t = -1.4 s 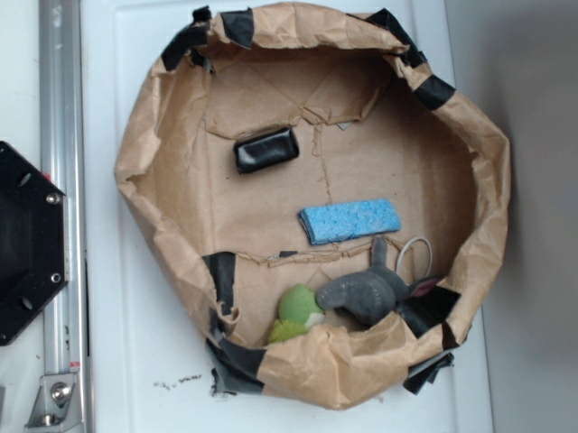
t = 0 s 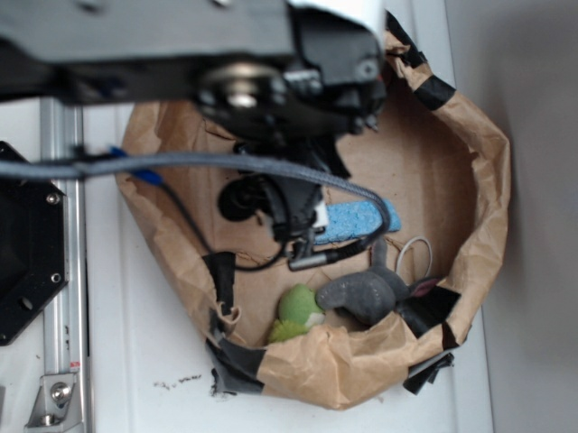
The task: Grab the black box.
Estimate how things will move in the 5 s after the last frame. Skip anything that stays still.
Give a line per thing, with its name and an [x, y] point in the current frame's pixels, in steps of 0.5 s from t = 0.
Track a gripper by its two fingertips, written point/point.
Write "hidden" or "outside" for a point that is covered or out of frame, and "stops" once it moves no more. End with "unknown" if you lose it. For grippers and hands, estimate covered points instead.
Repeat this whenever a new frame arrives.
blue sponge: [350, 221] [350, 221] [350, 221] [350, 221] [350, 221] [349, 221] [343, 219] [336, 216] stops
black robot gripper: [303, 230]/[280, 122] [292, 227]/[271, 122] [281, 225]/[262, 122] [279, 213]/[261, 116] [305, 176]/[282, 86] [310, 187]/[286, 95] [296, 203]/[275, 109] [277, 220]/[260, 123] [272, 224]/[256, 128] [270, 229]/[256, 133] [272, 221]/[257, 120]

